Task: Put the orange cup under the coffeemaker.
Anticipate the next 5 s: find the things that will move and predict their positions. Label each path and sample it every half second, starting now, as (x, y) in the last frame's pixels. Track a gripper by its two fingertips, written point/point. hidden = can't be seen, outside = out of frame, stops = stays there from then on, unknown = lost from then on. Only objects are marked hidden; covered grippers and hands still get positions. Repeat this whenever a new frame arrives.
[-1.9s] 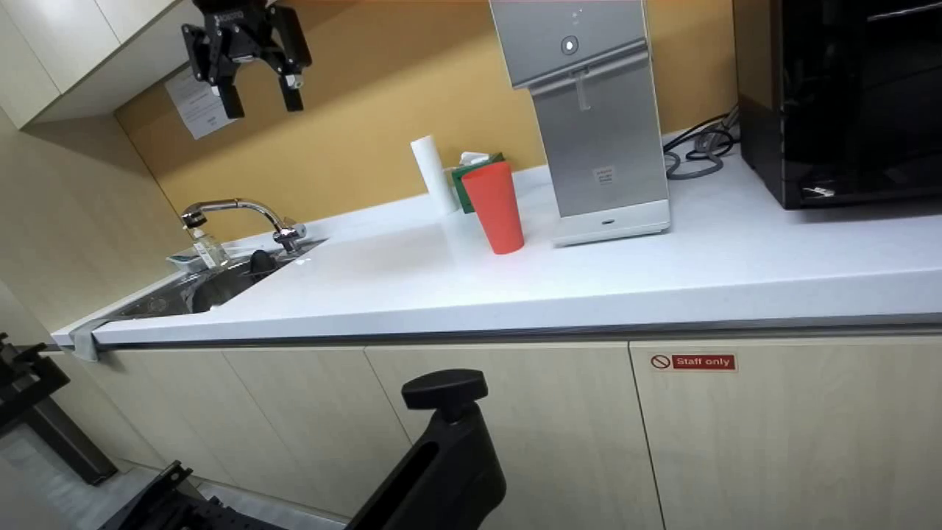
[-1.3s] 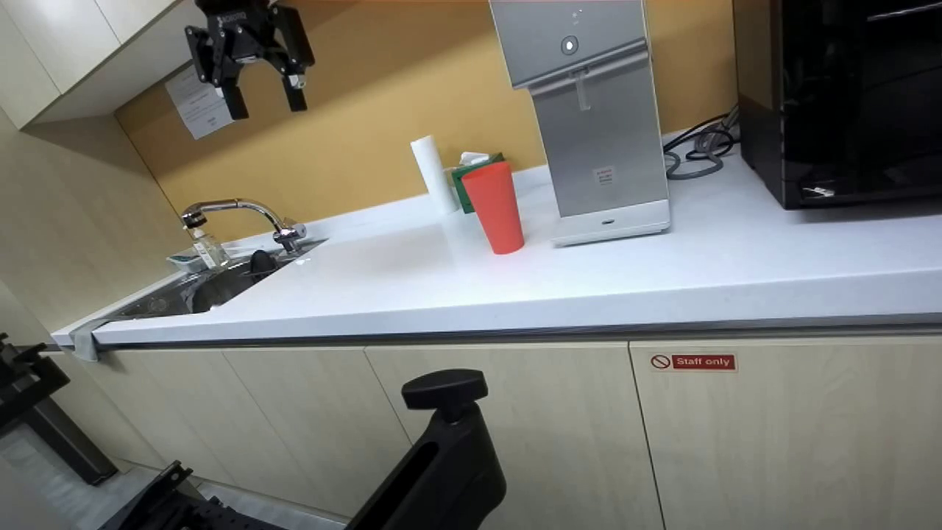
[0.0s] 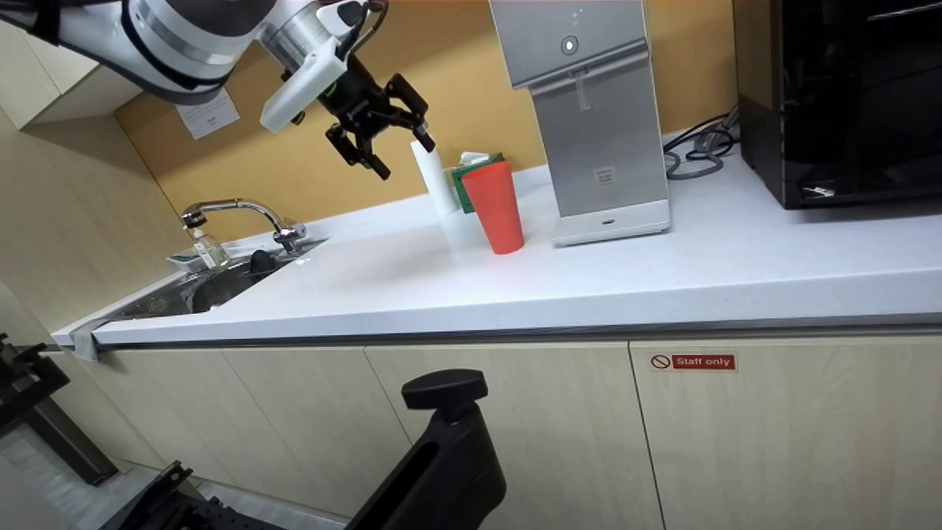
black two-finger gripper: (386, 177)/(431, 149) (417, 176)/(457, 159) (437, 176)/(474, 166) (441, 184)/(479, 176) (447, 203)/(489, 199) (453, 221)/(496, 222) (452, 223)/(495, 224) (449, 226)/(488, 227) (462, 216)/(502, 218) (476, 199)/(517, 200) (480, 198)/(520, 198)

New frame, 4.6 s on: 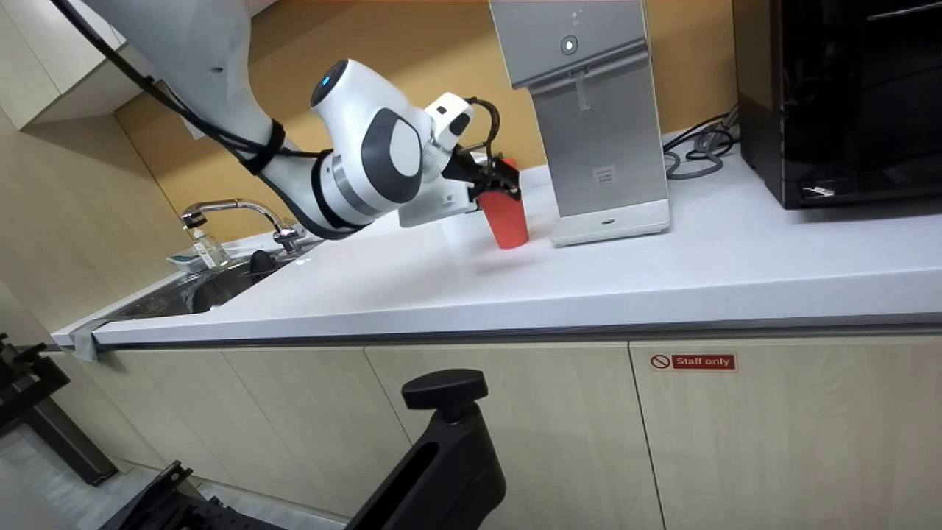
orange cup: (499, 202) (499, 199) (500, 187) (511, 175) (524, 172) (531, 175) (538, 178) (549, 179) (566, 178) (582, 177) (589, 176)
black two-finger gripper: (478, 196)/(520, 196) (481, 198)/(520, 198) (483, 187)/(520, 188) (492, 177)/(531, 177) (503, 177)/(544, 174) (510, 180)/(551, 178) (516, 184)/(557, 182) (527, 185)/(568, 184) (543, 184)/(585, 183) (560, 183)/(601, 183) (566, 185)/(610, 185)

